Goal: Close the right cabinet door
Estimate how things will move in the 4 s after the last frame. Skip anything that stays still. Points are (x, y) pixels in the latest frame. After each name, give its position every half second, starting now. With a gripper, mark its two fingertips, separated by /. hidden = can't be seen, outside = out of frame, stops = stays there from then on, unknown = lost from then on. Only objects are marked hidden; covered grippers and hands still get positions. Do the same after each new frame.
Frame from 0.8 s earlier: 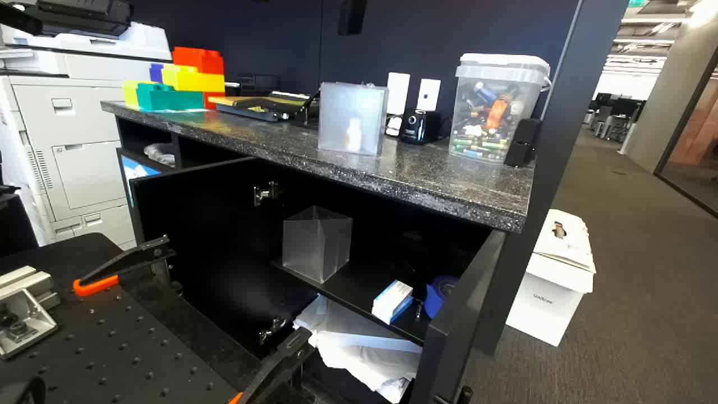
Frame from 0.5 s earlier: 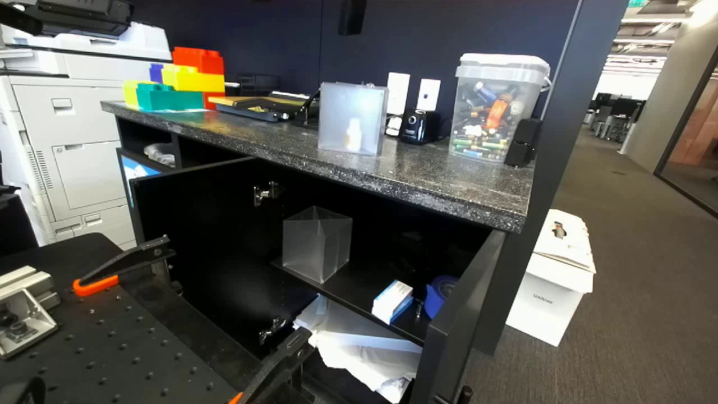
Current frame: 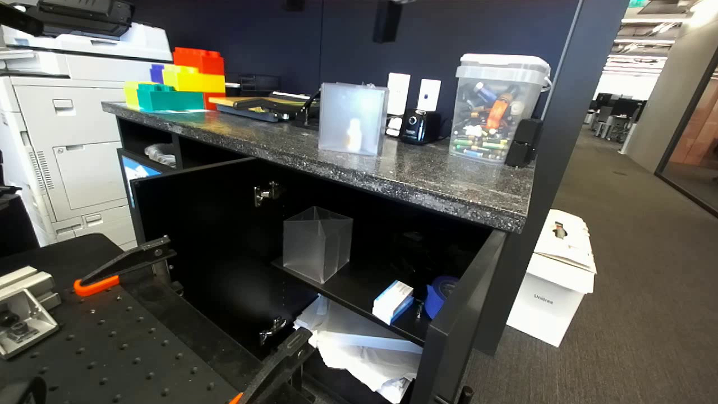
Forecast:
black cabinet door: (458, 331) (458, 331) (458, 331) (452, 333) (422, 328) (401, 311) (411, 305) stops
gripper: (386, 43)/(301, 15) (558, 159)/(456, 128) (589, 297)/(502, 256) (615, 397)/(523, 345) (514, 398)/(446, 353) (420, 325)/(377, 295) (423, 288)/(389, 263) (427, 297)/(393, 272) (423, 370)/(370, 332)

